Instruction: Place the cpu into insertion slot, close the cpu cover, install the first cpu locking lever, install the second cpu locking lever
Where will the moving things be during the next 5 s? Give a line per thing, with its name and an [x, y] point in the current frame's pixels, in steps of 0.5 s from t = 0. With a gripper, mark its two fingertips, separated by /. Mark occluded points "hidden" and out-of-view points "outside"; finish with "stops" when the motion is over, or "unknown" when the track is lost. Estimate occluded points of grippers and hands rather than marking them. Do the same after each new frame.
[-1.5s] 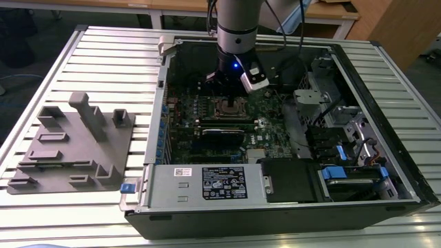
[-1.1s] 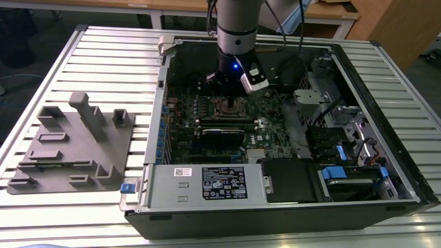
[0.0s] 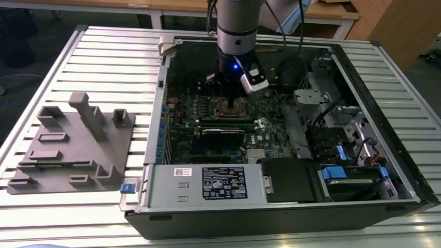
gripper: [231, 105]/[231, 105] [231, 105]/[231, 105] [231, 103]/[231, 103] [232, 101]/[232, 101] [232, 98]/[232, 98] [232, 97]/[232, 97] [232, 95]/[232, 95] [232, 91]/[231, 91] stops

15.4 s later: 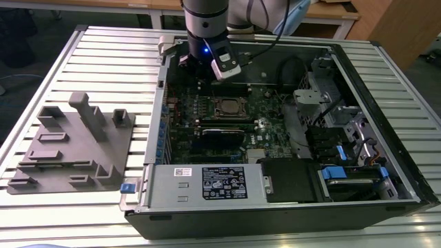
metal cpu locking lever: [212, 89] [212, 89] [212, 89] [212, 89] [212, 89] [212, 89] [213, 89] [214, 88] [216, 88] [219, 88] [226, 91]
gripper: [210, 87]/[209, 87] [207, 87]/[207, 87] [206, 86]/[206, 86] [205, 84]/[205, 84] [205, 82]/[205, 82] [205, 82]/[205, 82] [207, 82]/[207, 82] [210, 82]/[210, 82] [213, 82]/[213, 82] [216, 82]/[216, 82] [218, 82]/[218, 82]

